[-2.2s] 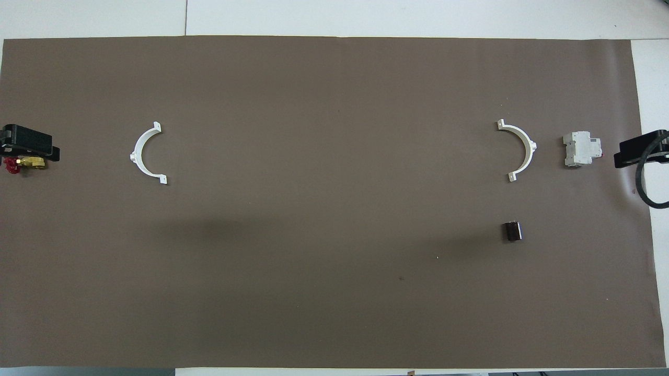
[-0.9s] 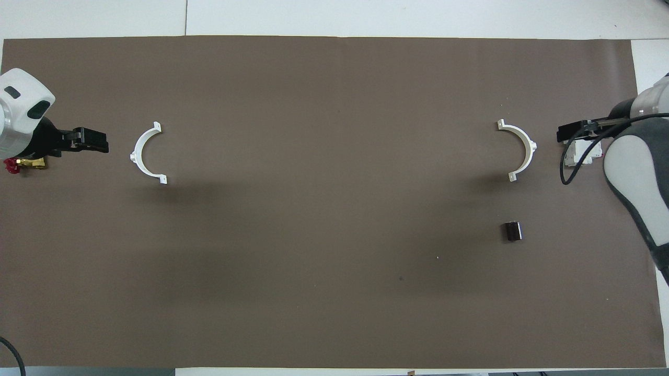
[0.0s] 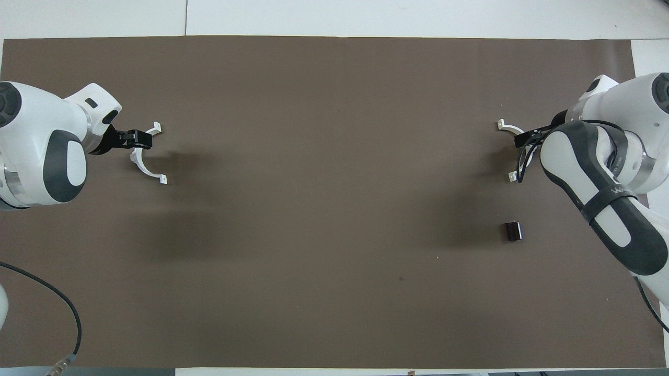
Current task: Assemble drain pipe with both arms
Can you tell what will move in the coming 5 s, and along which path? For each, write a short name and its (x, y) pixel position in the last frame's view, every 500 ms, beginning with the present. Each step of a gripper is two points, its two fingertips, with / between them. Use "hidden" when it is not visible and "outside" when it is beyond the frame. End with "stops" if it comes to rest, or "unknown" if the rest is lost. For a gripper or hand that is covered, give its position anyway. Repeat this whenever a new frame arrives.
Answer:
white half-ring pipe clamp: (147, 154) (149, 154) (149, 154) (150, 154) (133, 150) (155, 147) (186, 144) (229, 143) (282, 141) (290, 141) (296, 144)
white half-ring pipe clamp: (518, 149) (518, 149) (511, 145) (424, 132) (364, 145) (349, 151) (344, 154) stops
robot's left gripper: (150, 146)/(116, 148) (146, 154)/(131, 155) (145, 155)/(133, 156) (140, 153)/(132, 154) (122, 149)/(113, 150) (131, 144)/(122, 145) (181, 144)/(172, 145) (245, 144)/(237, 144) (279, 139)/(271, 139) (281, 139)/(273, 139) (293, 143)/(285, 143)
robot's right gripper: (544, 138)/(519, 145) (537, 144)/(518, 149) (524, 139)/(516, 141) (391, 141)/(383, 141) (371, 150)/(363, 149) (361, 153)/(353, 152) (365, 152)/(344, 152) (505, 116)/(458, 112) (647, 148)/(584, 140) (643, 164)/(584, 161) (649, 169)/(589, 167)

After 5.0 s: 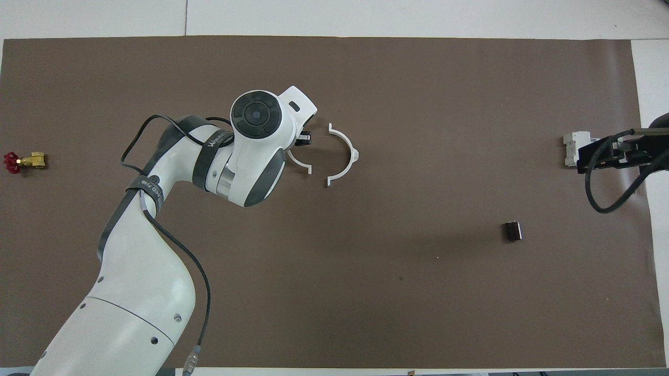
white half-ring pipe clamp: (296, 144) (309, 150) (315, 154) stops
robot's left gripper: (294, 144)/(286, 144) (301, 147)/(293, 146) (307, 153)/(299, 152) (311, 150)/(293, 150) (312, 142)/(275, 142) (223, 127)/(182, 133) (133, 135)/(89, 141) (67, 155)/(19, 163) (34, 165)/outside (16, 157)/outside (3, 161)/outside

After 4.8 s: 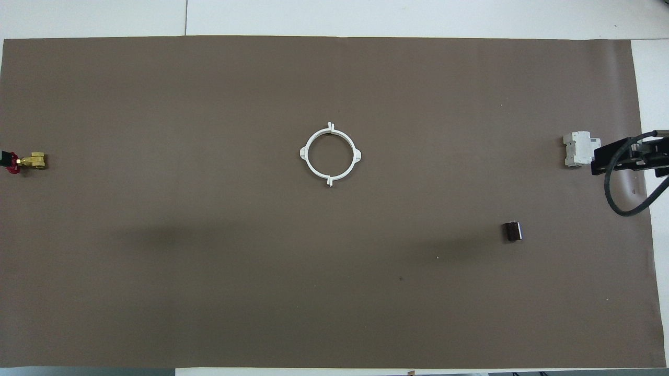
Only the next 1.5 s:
robot's left gripper: (4, 160)/outside (9, 163)/outside (20, 165)/outside (18, 156)/outside

